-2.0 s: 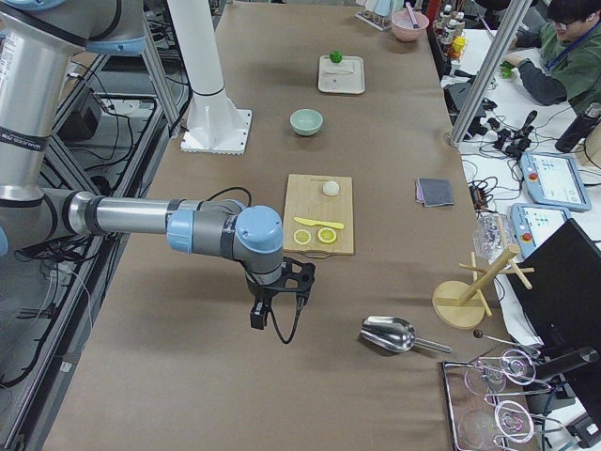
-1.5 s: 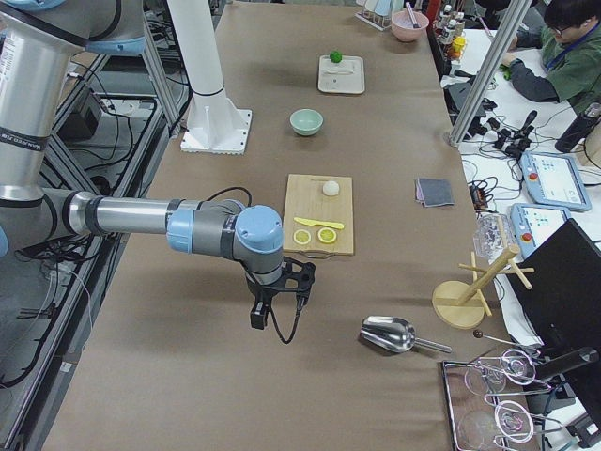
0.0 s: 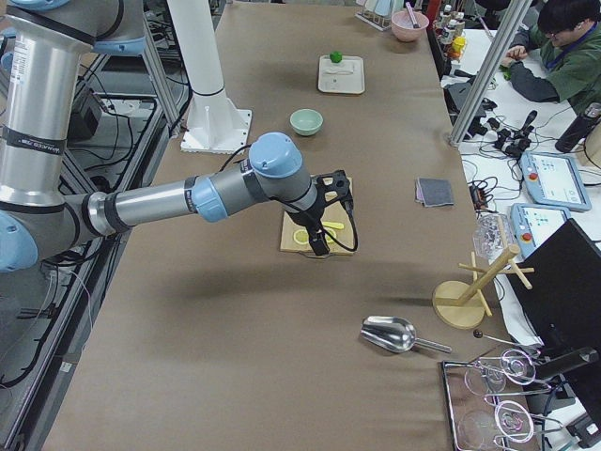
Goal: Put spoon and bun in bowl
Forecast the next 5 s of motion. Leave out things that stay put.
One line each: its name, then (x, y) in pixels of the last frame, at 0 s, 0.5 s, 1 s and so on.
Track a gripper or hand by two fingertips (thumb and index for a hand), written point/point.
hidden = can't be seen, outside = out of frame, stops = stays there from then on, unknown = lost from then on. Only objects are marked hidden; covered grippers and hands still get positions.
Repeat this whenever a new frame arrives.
robot's left gripper: outside outside/(343, 4) (350, 8)/(345, 15) (354, 32)/(352, 39) (357, 52)/(357, 58) (350, 61)/(350, 67) (343, 65)/(343, 70) (343, 67)/(342, 71) (343, 69)/(343, 71) (346, 68)/(346, 69) (342, 83)/(343, 84)
robot's right gripper: (318, 219)/(326, 250) (322, 199)/(329, 226) (328, 177)/(330, 199) (326, 160)/(325, 180) stops

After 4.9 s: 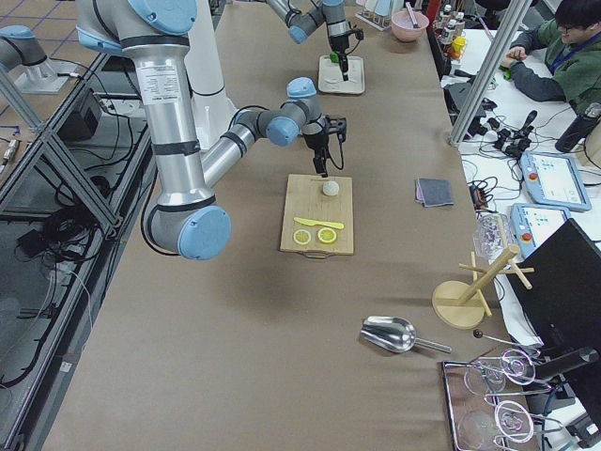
white bun: (331, 188) (331, 188) (331, 188) (331, 188) (331, 188) (331, 188) (331, 188) (331, 182) (331, 169) (331, 157) (323, 145)
white spoon: (341, 80) hidden hidden hidden hidden (319, 121) (319, 121) (319, 121) hidden hidden hidden
hand on the left: (516, 54)/(510, 57) (523, 54)/(517, 56) (528, 54)/(521, 54) outside outside outside outside outside outside outside outside
robot's left gripper: (344, 79)/(344, 80) (328, 101)/(329, 102) (315, 110)/(315, 110) (313, 110)/(313, 111) (314, 104)/(315, 106) (329, 70)/(328, 76) (338, 35)/(333, 43) (340, 26)/(334, 33) stops
robot's right gripper: (327, 159)/(325, 177) (327, 158)/(325, 176) (326, 158)/(324, 176) (326, 158)/(324, 176) (325, 159)/(324, 177) (325, 161)/(324, 178) (329, 169)/(329, 184) (333, 180)/(333, 193) (333, 184)/(333, 191) (335, 164)/(335, 168) (321, 124)/(321, 127)

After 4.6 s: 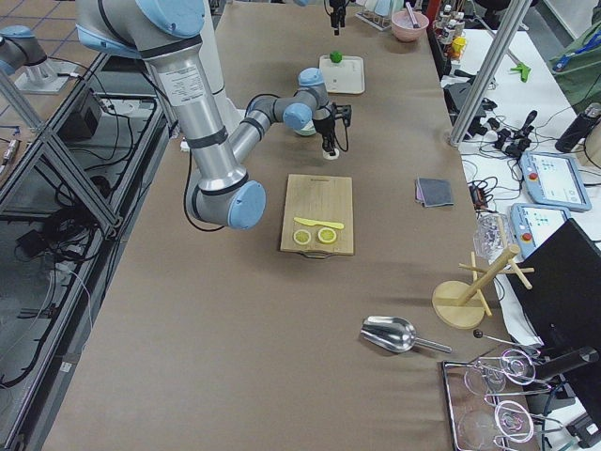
white bun: (331, 153) (320, 142) (309, 132) (301, 124) stops
hand on the left: outside outside outside outside outside (536, 48)/(529, 51) (542, 49)/(535, 50) (548, 50)/(542, 50) stops
robot's left gripper: (341, 27)/(335, 35) (341, 28)/(335, 35) (341, 28)/(335, 36) (341, 28)/(335, 36) (337, 24)/(333, 34) (333, 2)/(329, 14) outside outside stops
robot's right gripper: (333, 153)/(333, 157) (315, 119)/(315, 121) (305, 110)/(304, 114) (309, 94)/(306, 110) (329, 99)/(327, 115) (345, 119)/(346, 136) (352, 167)/(359, 187) (332, 240)/(337, 267) (308, 274)/(310, 305) (295, 277)/(295, 309) (293, 282)/(291, 315)

